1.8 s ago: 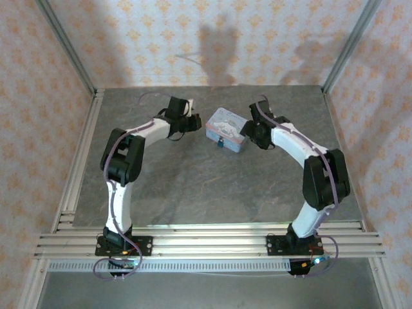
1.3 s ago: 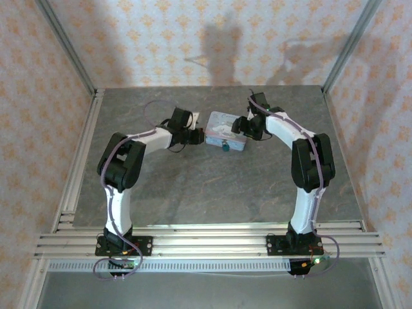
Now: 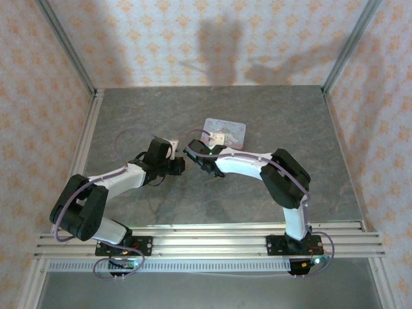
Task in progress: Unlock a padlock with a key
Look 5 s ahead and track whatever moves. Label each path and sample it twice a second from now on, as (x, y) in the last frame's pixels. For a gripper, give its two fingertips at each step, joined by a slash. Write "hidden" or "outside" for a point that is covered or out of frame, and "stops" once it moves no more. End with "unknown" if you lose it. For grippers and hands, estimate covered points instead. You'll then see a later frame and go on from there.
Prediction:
light blue cartoon tin box: (223, 137) (223, 137) (223, 137) (223, 137) (223, 137) (219, 137) (219, 136) (217, 135) (212, 137) stops
small silver key: hidden hidden hidden hidden hidden (188, 171) (195, 166) (198, 160) (200, 157) stops
robot's left gripper: (185, 164)/(185, 164) (183, 164)/(183, 164) (180, 164)/(180, 164) (180, 164)/(180, 164) (181, 169)/(181, 169) (188, 171)/(188, 172) (194, 171)/(194, 171) (197, 163)/(197, 163) (199, 161)/(199, 161) stops
robot's right gripper: (210, 157)/(221, 156) (210, 151)/(222, 151) (212, 156)/(223, 155) (213, 155)/(217, 155) (213, 155)/(216, 154) (204, 155)/(207, 155) (204, 150)/(206, 151) stops

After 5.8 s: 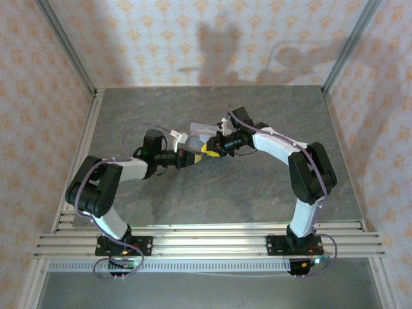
robot's right gripper: (203, 152)/(205, 153) (203, 152)/(205, 153) (204, 151)/(205, 152) (204, 149)/(206, 150) (204, 150)/(206, 151) (205, 151)/(207, 152) (206, 152)/(207, 153) (207, 153)/(207, 153) (205, 164)/(205, 164) (215, 161)/(218, 163) (209, 161)/(217, 165)

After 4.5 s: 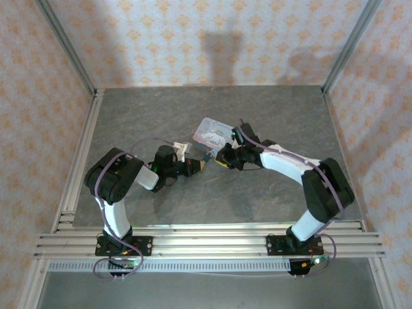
light blue cartoon tin box: (216, 138) (216, 138) (216, 138) (214, 138) (212, 137) (209, 137) (209, 137) (209, 138) (210, 139) (210, 139) (206, 139)
robot's right gripper: (214, 161)/(217, 163) (209, 161)/(217, 165) (203, 155)/(211, 160) (203, 155)/(210, 161) (200, 152)/(207, 158) (201, 156)/(204, 159) (204, 156)/(204, 157) (207, 159)/(207, 159) (206, 159)/(212, 164) (202, 159)/(208, 165) (199, 157)/(205, 163)

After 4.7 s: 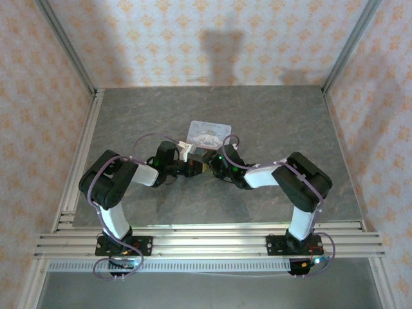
light blue cartoon tin box: (209, 139) (205, 140) (205, 141) (205, 142) (205, 142) (205, 142) (205, 142) (205, 141) (205, 141) (206, 142) (202, 144)
small teal padlock: (207, 159) (205, 160) (205, 160) (204, 161) (204, 161) (204, 161) (204, 161) (203, 161) (203, 160) (203, 161) (194, 162)
small silver key: (207, 164) (206, 165) (205, 165) (204, 166) (204, 166) (204, 166) (203, 166) (203, 165) (203, 166) (203, 167) (194, 169)
robot's left gripper: (207, 167)/(207, 167) (207, 168)/(207, 168) (206, 169)/(206, 169) (204, 171)/(204, 171) (198, 169)/(205, 171) (196, 163)/(201, 161) (201, 164)/(204, 161) (202, 163)/(205, 160) (203, 162)/(205, 161) (204, 163)/(204, 162) (194, 164)/(194, 164)
robot's right gripper: (201, 159)/(207, 165) (200, 158)/(202, 161) (199, 158)/(199, 158) (205, 160)/(205, 160) (206, 161)/(206, 161) (206, 161)/(206, 161) (205, 161)/(205, 161) (204, 160)/(204, 161) (204, 161)/(204, 161) (205, 161)/(206, 163) (214, 155)/(221, 160)

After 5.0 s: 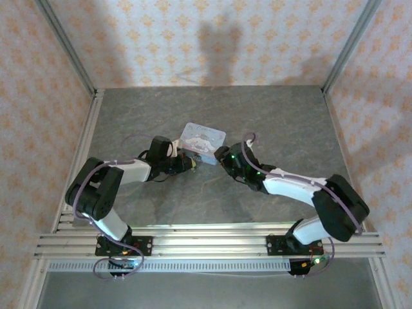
light blue cartoon tin box: (202, 144) (198, 145) (190, 147) (183, 148) (180, 149) (181, 148) stops
small teal padlock: (194, 162) (186, 160) hidden hidden hidden hidden hidden hidden hidden (235, 142) (237, 148)
small silver key: (194, 169) (184, 168) hidden hidden hidden hidden hidden hidden hidden (236, 151) (237, 156)
robot's left gripper: (194, 164)/(194, 164) (185, 162)/(185, 162) (167, 158)/(167, 158) (163, 161)/(163, 161) (163, 162)/(163, 162) (164, 158)/(164, 158) (164, 153)/(164, 153) (162, 147)/(162, 147) (161, 135)/(161, 135) (224, 139)/(225, 139) (238, 150)/(241, 150)
robot's right gripper: (214, 155)/(221, 160) (222, 154)/(231, 159) (224, 154)/(234, 159) (218, 153)/(228, 156) (210, 153)/(220, 155) (210, 153)/(220, 156) (211, 153)/(221, 156) (211, 153)/(221, 155) (220, 149)/(230, 152) (246, 145)/(257, 148) (258, 157)/(269, 161)

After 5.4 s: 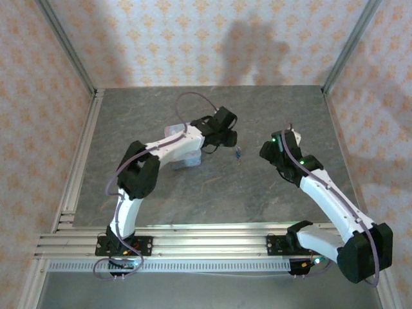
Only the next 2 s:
robot's left gripper: (225, 137)/(234, 139) (150, 101)/(175, 105) (128, 139)/(151, 139) (124, 148)/(146, 146) (126, 144)/(149, 143)
robot's right gripper: (263, 151)/(278, 154) (284, 135)/(310, 141) (286, 140)/(309, 144) (287, 142)/(310, 147) (283, 143)/(305, 147)

